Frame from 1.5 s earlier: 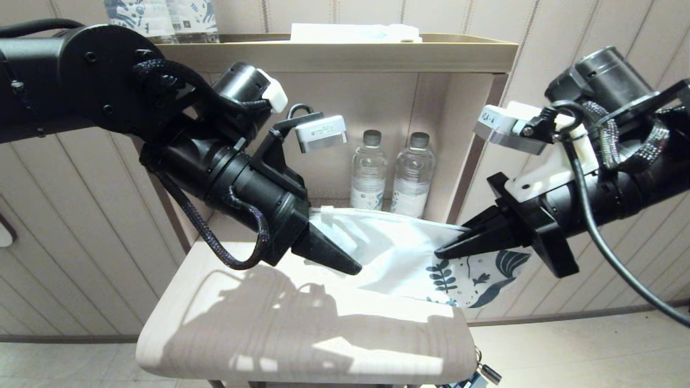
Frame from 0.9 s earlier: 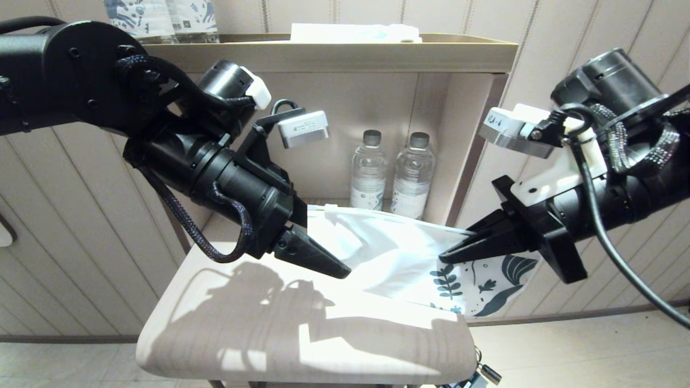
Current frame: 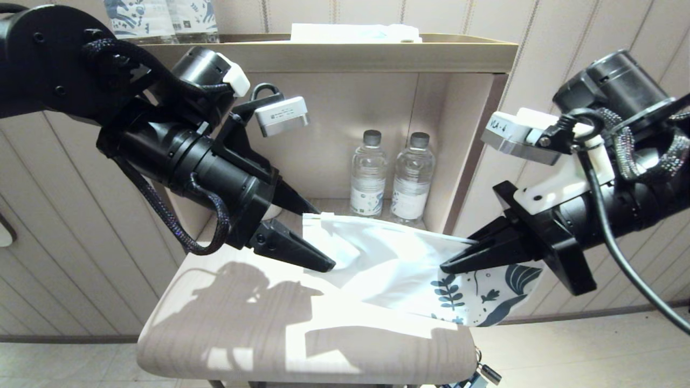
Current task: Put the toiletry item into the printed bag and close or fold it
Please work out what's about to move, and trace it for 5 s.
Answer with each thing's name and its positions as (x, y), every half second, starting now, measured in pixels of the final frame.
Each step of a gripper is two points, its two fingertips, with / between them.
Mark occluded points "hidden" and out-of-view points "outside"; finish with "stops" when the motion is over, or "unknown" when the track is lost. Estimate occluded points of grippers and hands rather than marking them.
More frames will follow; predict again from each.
white zip bag with blue leaf print: (415, 272) (411, 269) (407, 267) (404, 264) (404, 263) (410, 265) (406, 269) (400, 277) (395, 284) stops
robot's left gripper: (323, 218)/(334, 266) (321, 218)/(330, 270) (321, 219)/(329, 273) (319, 226)/(327, 281) (321, 235)/(325, 261) (324, 247)/(324, 248) (324, 240)/(326, 255) (312, 234)/(313, 274) (314, 228)/(315, 277) (314, 234)/(315, 270) (313, 252)/(313, 253)
robot's right gripper: (443, 272)/(442, 269) (437, 271)/(436, 268) (432, 270)/(431, 267) (432, 264)/(431, 261) (431, 263)/(430, 260) (428, 265)/(427, 262) (427, 271)/(426, 267) (425, 277)/(424, 273) (420, 287)/(419, 283) stops

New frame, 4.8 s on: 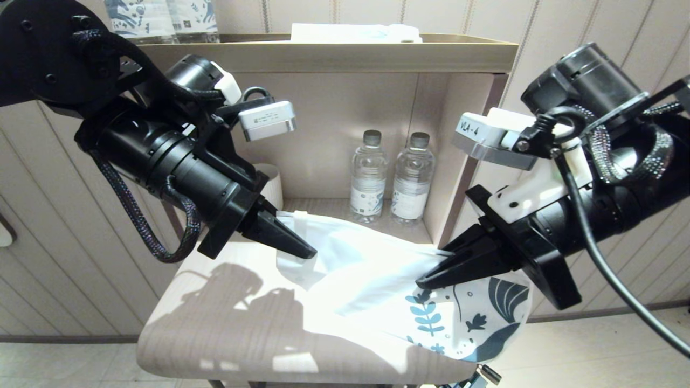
white zip bag with blue leaf print: (399, 286) (391, 281) (384, 277) (379, 273) (384, 267) (393, 263) (413, 272) (430, 298) (427, 302) (415, 283) (410, 283)
robot's left gripper: (313, 248)/(313, 255) (313, 253)/(313, 255) (313, 254)/(313, 255) (311, 263)/(311, 264) (330, 251)/(330, 252) (348, 256)/(348, 258) (388, 264)/(388, 265) (411, 290)/(412, 292) (409, 298)/(409, 299) (384, 276)/(385, 277) (382, 279)/(382, 280)
robot's right gripper: (418, 289)/(417, 285) (418, 289)/(416, 285) (424, 305)/(415, 277) (421, 305)/(403, 242) (367, 275)/(368, 217) (339, 257)/(347, 199) (381, 277)/(365, 205) (471, 301)/(403, 217) (485, 311)/(414, 231) (467, 280)/(412, 216) (433, 258)/(398, 213)

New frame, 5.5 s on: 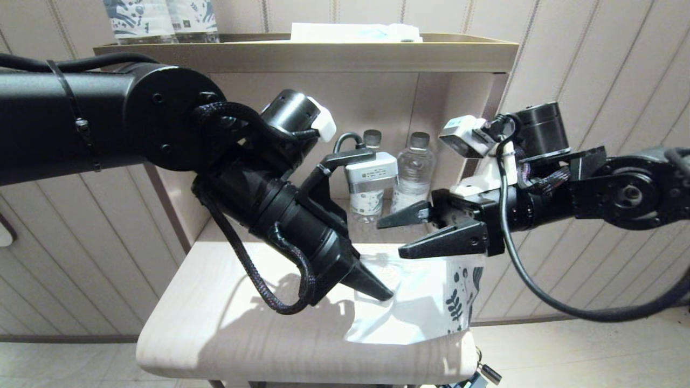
white zip bag with blue leaf print: (415, 295) (413, 316) (414, 309) (416, 301) (417, 293) (415, 290) (412, 286) stops
robot's left gripper: (390, 293)/(391, 295) (387, 314)/(387, 315) (399, 295)/(399, 297) (399, 294)/(400, 295) (395, 289)/(395, 290) (395, 286)/(395, 287) (391, 283)/(391, 284) (390, 282)/(390, 284) stops
robot's right gripper: (399, 255)/(377, 225) (401, 286)/(372, 246) (400, 274)/(372, 237) (398, 276)/(371, 236) (399, 282)/(371, 238) (398, 285)/(370, 241) (398, 286)/(370, 242) (398, 289)/(371, 240) (398, 294)/(371, 244) (397, 297)/(370, 246) (387, 293)/(371, 252)

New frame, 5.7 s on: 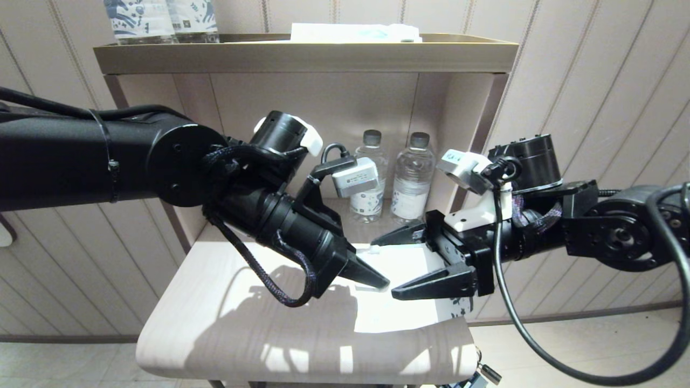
white zip bag with blue leaf print: (412, 287) (411, 287) (412, 286) (414, 283) (414, 283) (413, 282) (422, 287) (427, 290) (433, 292) (442, 295) (447, 294)
robot's left gripper: (389, 281)/(389, 282) (389, 282)/(390, 283) (390, 282)/(390, 283) (393, 275)/(393, 276) (392, 277)/(392, 278) (391, 275)/(392, 276) (391, 275)/(392, 276) (392, 275)/(392, 276) (390, 269)/(391, 270) stops
robot's right gripper: (390, 298)/(370, 248) (390, 298)/(370, 245) (387, 298)/(368, 245) (382, 299)/(363, 246) (381, 299)/(363, 246) (378, 288)/(366, 252) (371, 268)/(371, 266) (372, 268)/(371, 265) (379, 268)/(378, 266) (390, 267)/(389, 265) (395, 265)/(394, 263)

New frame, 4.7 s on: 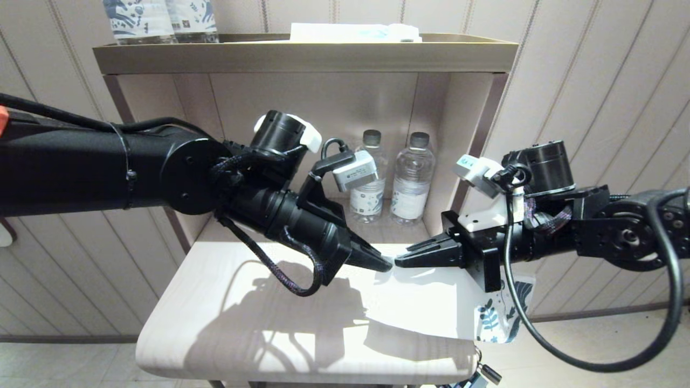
white zip bag with blue leaf print: (446, 296) (448, 293) (448, 286) (447, 282) (444, 285) (441, 289) (435, 285) (432, 275) (443, 266) (437, 255) (432, 245)
robot's left gripper: (391, 263)/(392, 264) (393, 269)/(394, 270) (394, 276)/(395, 278) (388, 273)/(388, 274) (377, 272)/(378, 273) (360, 252)/(374, 276) (353, 227)/(378, 254) (351, 223)/(381, 252) (353, 204)/(389, 223) (353, 208)/(388, 229) (359, 208)/(395, 219)
robot's right gripper: (395, 265)/(394, 263) (394, 263)/(393, 261) (396, 261)/(395, 259) (394, 259)/(393, 256) (392, 260)/(391, 258) (388, 259)/(388, 257) (374, 261)/(374, 259) (367, 236)/(367, 235) (370, 220)/(370, 219) (367, 207)/(367, 206) (362, 199)/(362, 198)

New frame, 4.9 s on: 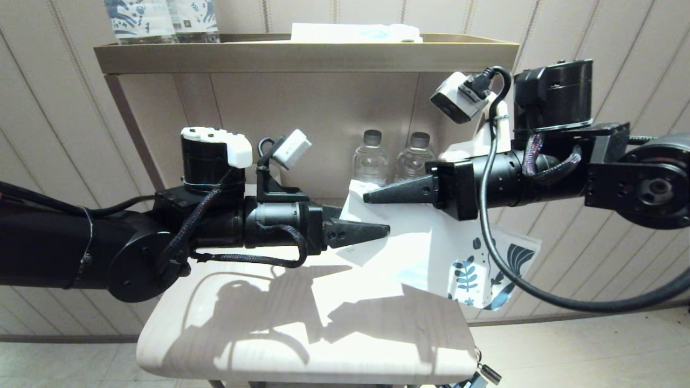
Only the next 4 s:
white zip bag with blue leaf print: (433, 245) (429, 247) (424, 244) (420, 232) (418, 225) (418, 226) (416, 228) (417, 220) (417, 212)
robot's left gripper: (357, 211)/(392, 227) (367, 208)/(405, 220) (371, 209)/(408, 221) (371, 204)/(409, 211) (369, 201)/(409, 205) (370, 204)/(408, 208) (370, 203)/(409, 207) (375, 201)/(401, 205) (390, 206)/(391, 206)
robot's right gripper: (363, 199)/(364, 198) (355, 198)/(355, 197) (351, 199)/(351, 198) (343, 186)/(344, 186) (342, 183)/(342, 182) (341, 183)/(342, 183) (340, 184)/(340, 184) (339, 185)/(339, 184) (334, 184)/(335, 183)

